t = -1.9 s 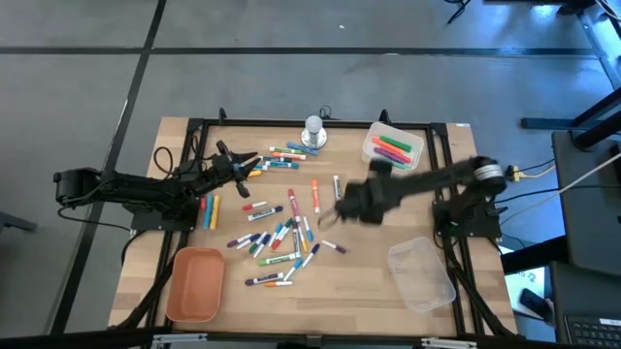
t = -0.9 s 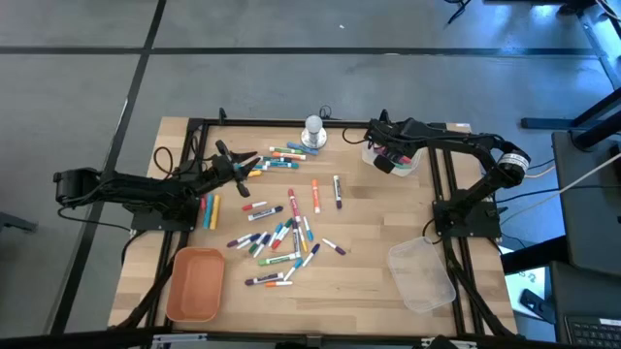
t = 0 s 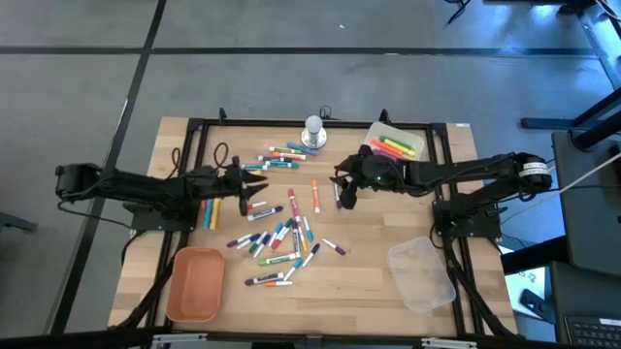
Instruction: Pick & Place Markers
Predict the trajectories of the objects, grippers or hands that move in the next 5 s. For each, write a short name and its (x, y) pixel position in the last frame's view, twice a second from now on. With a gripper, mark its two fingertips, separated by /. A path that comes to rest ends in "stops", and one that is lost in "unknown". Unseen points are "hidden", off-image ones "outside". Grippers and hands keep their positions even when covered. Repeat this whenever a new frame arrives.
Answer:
yellow-orange marker: (246, 174) (246, 174) (246, 174) (246, 174) (246, 174) (246, 174) (249, 175) (264, 177) (285, 171) (291, 176) (293, 180)
robot's left gripper: (268, 179)/(270, 185) (273, 183)/(277, 192) (267, 173)/(272, 181) (253, 172)/(258, 179) (240, 170)/(246, 176) (240, 174)/(246, 180) (245, 178)/(247, 181) (264, 179)/(266, 182) (286, 174)/(287, 177) (289, 177)/(290, 180) (292, 183)/(292, 186)
robot's right gripper: (330, 177)/(335, 167) (330, 177)/(334, 168) (326, 179)/(330, 171) (336, 171)/(340, 162) (330, 164)/(334, 155) (329, 163)/(334, 155) (324, 167)/(328, 159) (307, 173)/(311, 168) (294, 169)/(296, 163) (291, 176)/(292, 169) (286, 185)/(286, 179)

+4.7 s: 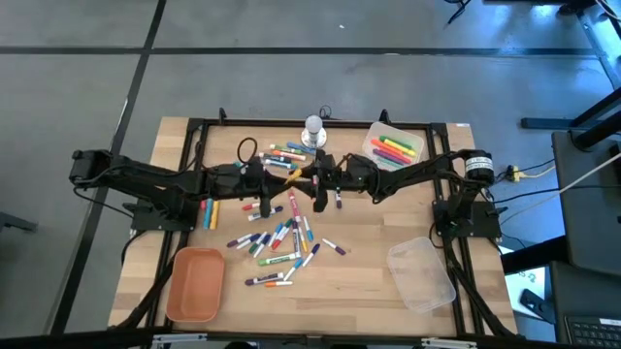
yellow-orange marker: (292, 178) (293, 180) (305, 174) hidden hidden hidden hidden (398, 152) stops
robot's left gripper: (290, 182)/(291, 186) (292, 184)/(292, 188) (283, 183)/(285, 190) (274, 185)/(278, 193) (274, 185)/(278, 193) (275, 185)/(278, 193) (273, 187)/(277, 195) (263, 173)/(268, 179) (250, 157)/(256, 164) (255, 166)/(259, 174) (266, 168)/(267, 170)
robot's right gripper: (289, 183)/(289, 174) (286, 184)/(286, 180) (298, 170)/(300, 167) (368, 155)/(370, 152) (395, 149)/(399, 144) (364, 148)/(376, 140) (298, 191)/(302, 178) (297, 184)/(302, 171) (301, 171)/(308, 159) (304, 178)/(310, 165) (292, 187)/(296, 175)

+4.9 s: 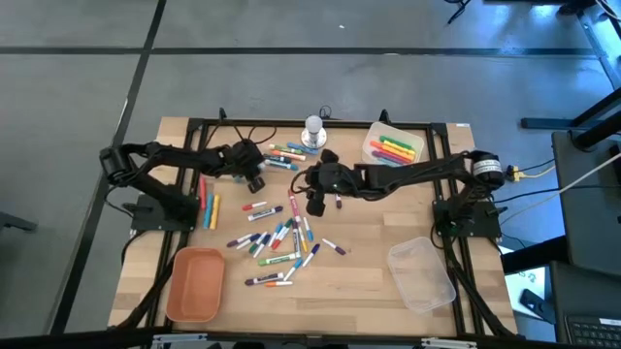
teal-capped dry-erase marker: (249, 172) (279, 160) (283, 169) (285, 177) (288, 182) (329, 193) (387, 246) (412, 274) (407, 279) (402, 280) (402, 280)
robot's left gripper: (259, 168)/(261, 171) (283, 161)/(285, 164) (289, 158)/(290, 160) (291, 167)/(291, 171) (292, 174)/(292, 179) (292, 172)/(293, 182) (289, 174)/(292, 182) (277, 164)/(282, 172) (270, 160)/(276, 167) (264, 152)/(270, 159) (264, 153)/(270, 159)
robot's right gripper: (299, 185)/(304, 171) (290, 179)/(295, 170) (281, 185)/(284, 175) (280, 186)/(282, 177) (283, 190)/(284, 187) (326, 198)/(327, 195) (396, 248)/(398, 246) (417, 280)/(423, 274) (406, 267)/(414, 260) (351, 197)/(358, 191) (335, 189)/(342, 183)

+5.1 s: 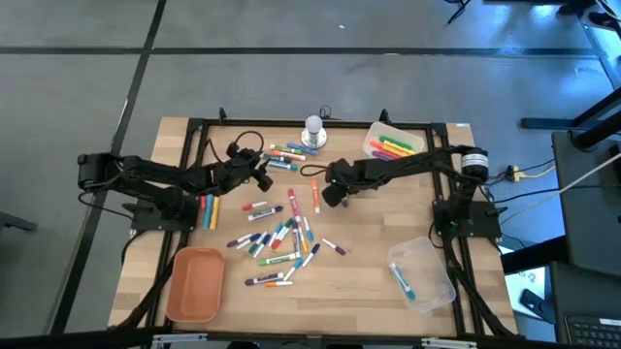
black-capped dry-erase marker: (342, 191) (366, 200) (381, 206) hidden (424, 281) (422, 283) (422, 283) (423, 282) (423, 282) hidden hidden
orange-capped dry-erase marker: (315, 196) (315, 196) (315, 196) (315, 196) (315, 196) (315, 196) (322, 200) (336, 209) (371, 223) hidden hidden
robot's left gripper: (264, 153)/(270, 159) (264, 153)/(270, 160) (260, 157)/(266, 163) (261, 157)/(267, 164) (266, 156)/(271, 164) (269, 159)/(274, 167) (272, 164)/(276, 172) (272, 166)/(276, 174) (273, 170)/(277, 178) (272, 172)/(276, 180) (266, 164)/(272, 171)
robot's right gripper: (336, 190)/(344, 185) (348, 199)/(350, 196) (393, 227)/(396, 224) (415, 268)/(423, 263) (381, 220)/(393, 212) (314, 191)/(323, 182) (312, 195)/(321, 188) (328, 206)/(330, 204) (345, 205)/(347, 203) (400, 245)/(403, 243) (406, 260)/(413, 253)

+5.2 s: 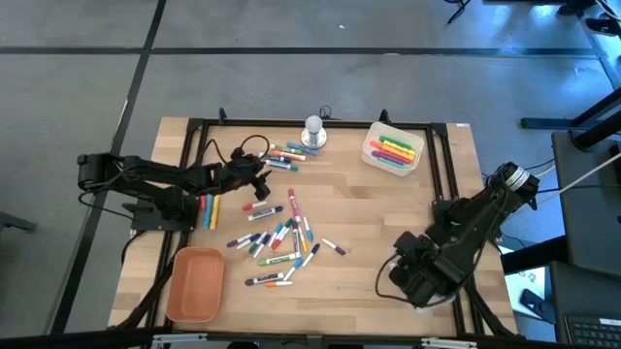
pink-capped dry-erase marker: (294, 206) (294, 206) (294, 206) (296, 206) (315, 207) (352, 219) (383, 231) hidden hidden hidden (415, 271)
robot's left gripper: (267, 164)/(272, 172) (263, 159)/(269, 165) (255, 154)/(262, 160) (260, 159)/(266, 166) (259, 160)/(265, 167) (258, 161)/(263, 168) (260, 169)/(265, 176) (260, 168)/(265, 175) (261, 168)/(266, 175) (271, 193)/(273, 201) (271, 203)/(272, 213)
robot's right gripper: (401, 253)/(409, 244) (360, 210)/(370, 203) (302, 191)/(310, 184) (293, 200)/(300, 193) (307, 208)/(309, 205) (338, 208)/(339, 205) (384, 244)/(387, 241) (415, 266)/(420, 262) (408, 265)/(417, 257) (377, 273)/(384, 263) (371, 264)/(378, 253)

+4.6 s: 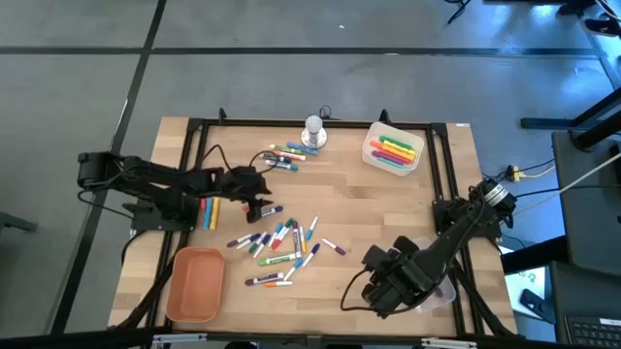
navy-capped dry-erase marker: (265, 213) (265, 213) (265, 213) (280, 211) (301, 207) (299, 214) (299, 217) hidden hidden hidden hidden
robot's left gripper: (272, 195)/(274, 204) (271, 204)/(272, 215) (276, 210)/(276, 214) (294, 200)/(295, 203) (311, 198)/(311, 201) (309, 207)/(308, 211) (308, 208)/(308, 212) (309, 212)/(308, 219) (301, 186)/(303, 193) (297, 183)/(300, 188) (297, 182)/(300, 188)
robot's right gripper: (376, 272)/(383, 262) (370, 262)/(377, 252) (364, 254)/(369, 243) (338, 238)/(343, 231) (309, 235)/(313, 228) (295, 233)/(302, 217) (294, 222)/(299, 211) (311, 222)/(313, 219) (392, 245)/(395, 242) (426, 272)/(432, 268) (422, 270)/(428, 264)

